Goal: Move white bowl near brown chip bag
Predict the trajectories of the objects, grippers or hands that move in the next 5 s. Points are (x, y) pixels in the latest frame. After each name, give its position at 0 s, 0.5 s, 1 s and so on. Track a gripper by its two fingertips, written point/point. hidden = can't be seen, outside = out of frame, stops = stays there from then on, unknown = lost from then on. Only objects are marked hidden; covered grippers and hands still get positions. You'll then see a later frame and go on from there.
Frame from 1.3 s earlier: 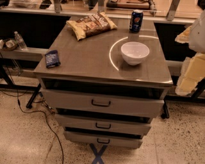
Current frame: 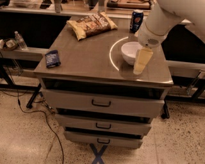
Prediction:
white bowl: (135, 53) (135, 53) (135, 53) (136, 50) (137, 45) (132, 36) (117, 23) (105, 22) (100, 25) (99, 29) (99, 31)
robot gripper with yellow fingers: (137, 73)/(135, 35) (135, 68)/(135, 46) (134, 62)/(134, 57) (135, 59)/(135, 54) (136, 53)/(136, 49) (132, 45)/(132, 40) (118, 32)/(118, 27) (106, 30)/(106, 26) (101, 33)/(101, 28) (100, 36)/(100, 31) (100, 39)/(100, 33)

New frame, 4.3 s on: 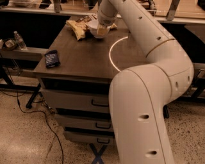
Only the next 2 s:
robot gripper with yellow fingers: (100, 35)/(100, 31) (100, 38)/(100, 32) (104, 40)/(105, 26) (112, 36)/(117, 16) (124, 24)/(136, 6)

